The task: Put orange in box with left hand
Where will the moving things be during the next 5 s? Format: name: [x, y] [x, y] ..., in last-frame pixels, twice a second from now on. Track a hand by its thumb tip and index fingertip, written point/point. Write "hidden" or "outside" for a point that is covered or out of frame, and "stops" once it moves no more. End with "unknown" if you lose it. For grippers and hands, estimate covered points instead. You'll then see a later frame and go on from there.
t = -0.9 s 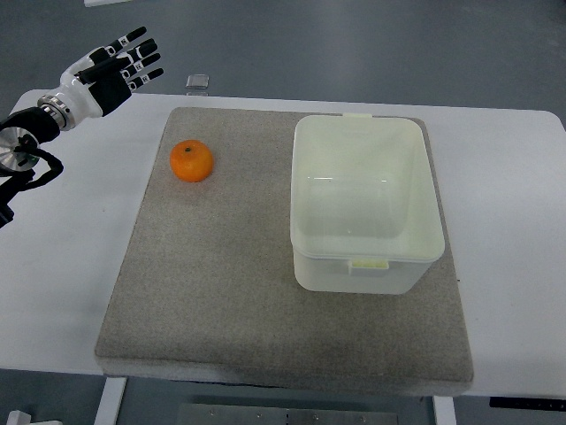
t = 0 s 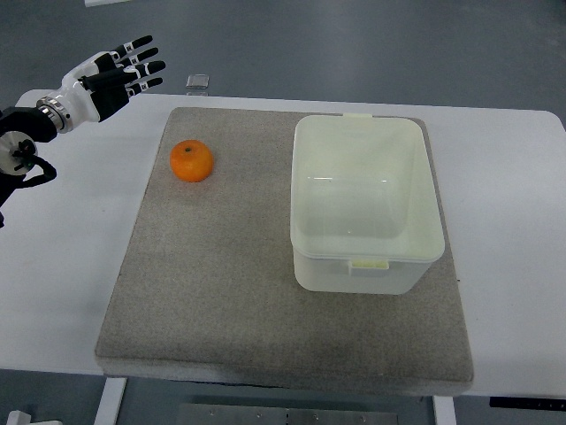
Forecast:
orange: [192, 161] [192, 161] [192, 161] [192, 161] [212, 153] [259, 134] [303, 124] [336, 157] [341, 203] [318, 245] [317, 259]
left robot hand: [164, 65]/[151, 38] [177, 126]/[185, 80] [175, 174]/[205, 118] [183, 181]/[211, 139] [206, 178]/[236, 144] [247, 163]/[289, 128] [287, 155]/[338, 121] [318, 186]/[368, 155] [335, 202]/[396, 165] [321, 161]/[379, 96] [278, 79]/[294, 17]

